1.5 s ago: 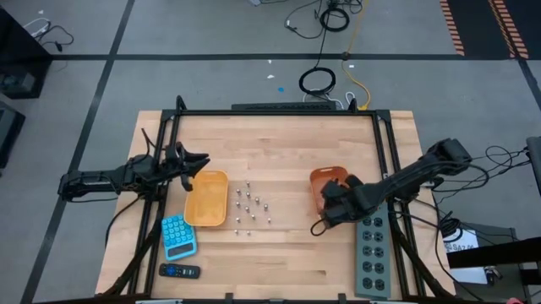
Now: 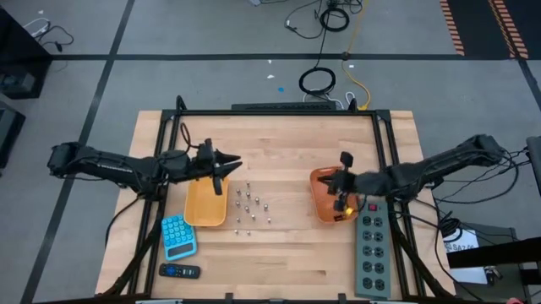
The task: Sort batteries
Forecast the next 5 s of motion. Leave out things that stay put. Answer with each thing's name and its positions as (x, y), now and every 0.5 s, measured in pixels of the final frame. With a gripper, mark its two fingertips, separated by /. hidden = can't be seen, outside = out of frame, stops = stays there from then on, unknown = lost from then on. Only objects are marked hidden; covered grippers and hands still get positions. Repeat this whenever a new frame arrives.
robot's left gripper: (241, 158)/(243, 162) (251, 168)/(252, 172) (251, 178)/(252, 183) (243, 188)/(244, 193) (244, 187)/(245, 192) (237, 185)/(239, 193) (239, 186)/(239, 194) (239, 187)/(240, 194) (241, 188)/(241, 196) stops
robot's right gripper: (317, 179)/(317, 179) (322, 167)/(322, 167) (321, 173)/(321, 173) (324, 173)/(324, 173) (325, 168)/(325, 168) stops

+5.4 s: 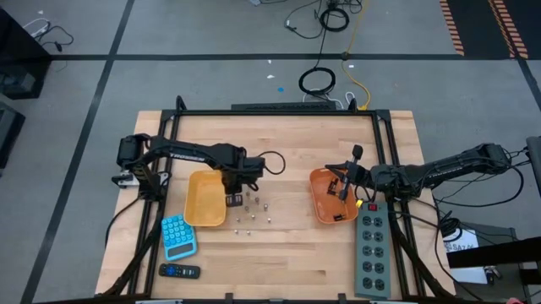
robot's left gripper: (234, 189)/(234, 191) (214, 193)/(215, 198) (228, 176)/(230, 183) (251, 175)/(252, 182) (251, 180)/(251, 187) (249, 182)/(249, 189) (241, 179)/(241, 180) (227, 178)/(227, 179) (210, 190)/(214, 198) (241, 213)/(242, 222) (237, 225)/(238, 235)

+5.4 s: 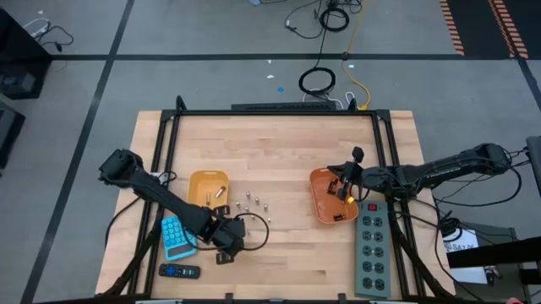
yellow tray: (206, 198) (206, 196) (206, 196) (205, 192) (211, 188) stops
robot's left gripper: (233, 234)/(234, 243) (234, 230)/(236, 239) (235, 228)/(238, 236) (236, 229)/(239, 237) (235, 229)/(238, 238) (235, 231)/(237, 240) (236, 229)/(238, 237) (238, 228)/(240, 235) (240, 232)/(240, 234) (240, 235)/(240, 236) (218, 207)/(219, 209)

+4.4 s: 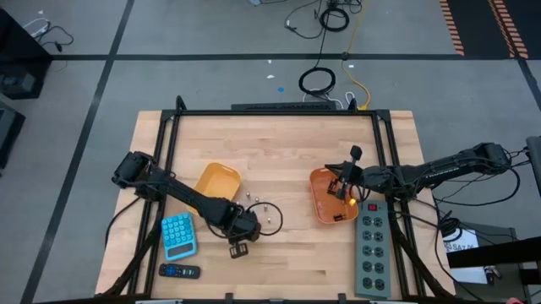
robot's left gripper: (240, 236)/(241, 238) (220, 211)/(221, 213) (218, 198)/(220, 206) (244, 214)/(244, 223) (240, 219)/(242, 230) (240, 216)/(242, 229) (239, 218)/(241, 232) (236, 216)/(238, 229) (237, 213)/(240, 226) (236, 218)/(236, 228) (245, 228)/(247, 238)

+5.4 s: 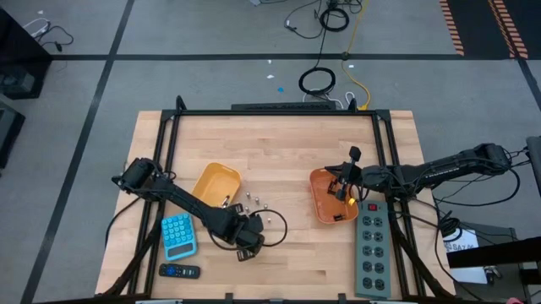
robot's left gripper: (247, 228)/(250, 238) (248, 229)/(251, 238) (249, 234)/(249, 235) (241, 227)/(242, 228) (217, 196)/(218, 198) (214, 201)/(214, 203) (214, 198)/(215, 202) (228, 187)/(230, 196) (239, 192)/(239, 207) (240, 196)/(239, 209) (240, 198)/(239, 206)
robot's right gripper: (325, 168)/(325, 168) (325, 168)/(325, 168) (325, 168)/(325, 168) (325, 168)/(325, 168) (324, 175)/(324, 175) (322, 179)/(322, 179) (322, 179)/(322, 179) (319, 181)/(319, 181) (319, 189)/(320, 185) stops

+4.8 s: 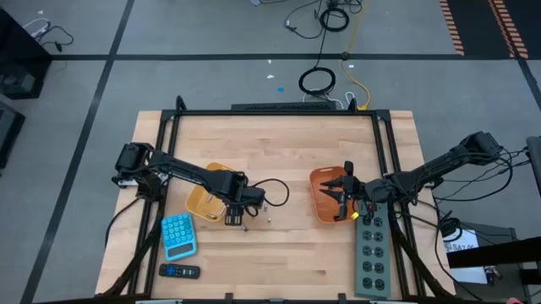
yellow tray: (213, 192) (213, 192) (213, 192) (213, 192) (213, 192) (213, 192) (212, 190) (211, 188) (210, 185) (210, 182) (210, 180)
silver battery: (223, 210) (223, 210) (223, 210) (223, 210) hidden hidden hidden hidden (220, 201) (222, 193) (224, 186)
silver battery: (210, 198) (211, 198) (211, 198) (211, 198) hidden hidden hidden hidden hidden hidden (202, 189)
robot's left gripper: (240, 196)/(239, 207) (241, 198)/(240, 207) (238, 199)/(237, 208) (238, 204)/(238, 206) (221, 199)/(221, 202) (215, 193)/(216, 201) (222, 188)/(222, 198) (214, 177)/(212, 187) (206, 161)/(205, 170) (204, 153)/(203, 162) (237, 210)/(236, 221)

